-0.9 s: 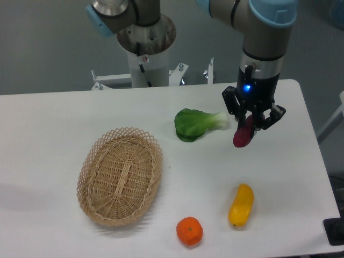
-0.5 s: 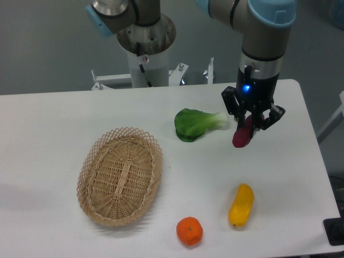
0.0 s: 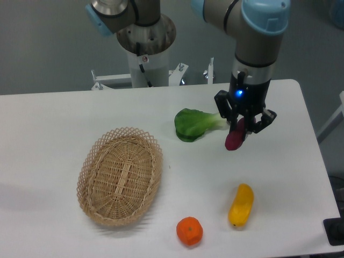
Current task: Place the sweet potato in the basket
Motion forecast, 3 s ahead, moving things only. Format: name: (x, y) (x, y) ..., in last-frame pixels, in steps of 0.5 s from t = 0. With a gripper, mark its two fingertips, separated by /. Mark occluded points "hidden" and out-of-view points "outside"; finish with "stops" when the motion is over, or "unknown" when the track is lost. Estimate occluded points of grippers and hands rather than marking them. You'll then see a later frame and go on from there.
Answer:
purple sweet potato: (236, 134) (197, 155) (145, 167) (119, 171) stops
gripper: (244, 136)/(233, 131) (207, 157)/(195, 152) (148, 163)/(138, 158) (120, 176)/(111, 173) (119, 175)/(111, 171) (125, 179)/(100, 168) (167, 183)/(137, 175)

